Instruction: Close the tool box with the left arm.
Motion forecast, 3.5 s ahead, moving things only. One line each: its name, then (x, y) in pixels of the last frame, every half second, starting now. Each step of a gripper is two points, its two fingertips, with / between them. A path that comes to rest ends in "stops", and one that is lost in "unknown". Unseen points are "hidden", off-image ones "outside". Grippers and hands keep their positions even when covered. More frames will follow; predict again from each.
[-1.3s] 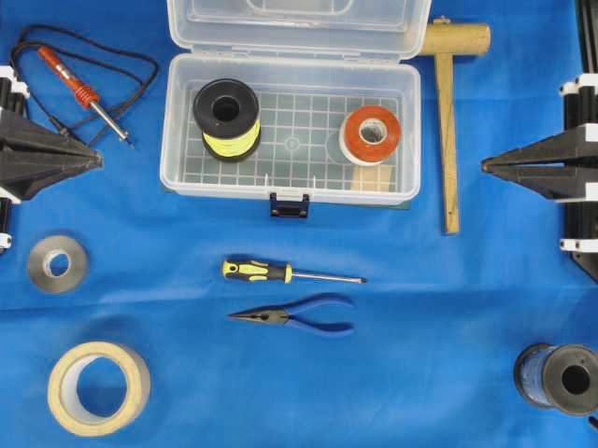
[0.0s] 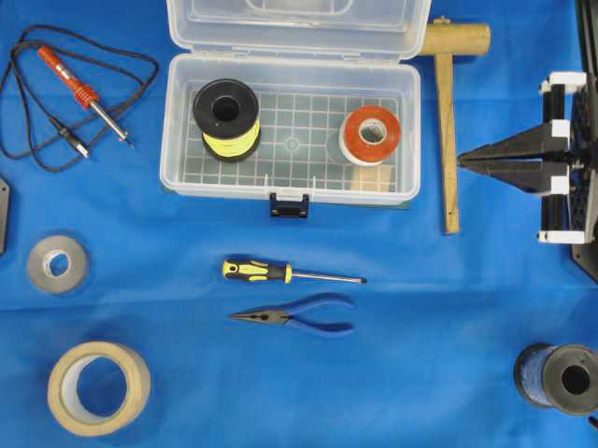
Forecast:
clear plastic toolbox lid: (299, 17) (299, 17) (299, 17) (299, 19) (300, 28) (296, 78) (293, 110) (293, 110)
robot's left gripper: outside outside outside outside outside/(274, 40) (227, 106)/(240, 173) (190, 152)/(187, 230) (98, 132)/(83, 216)

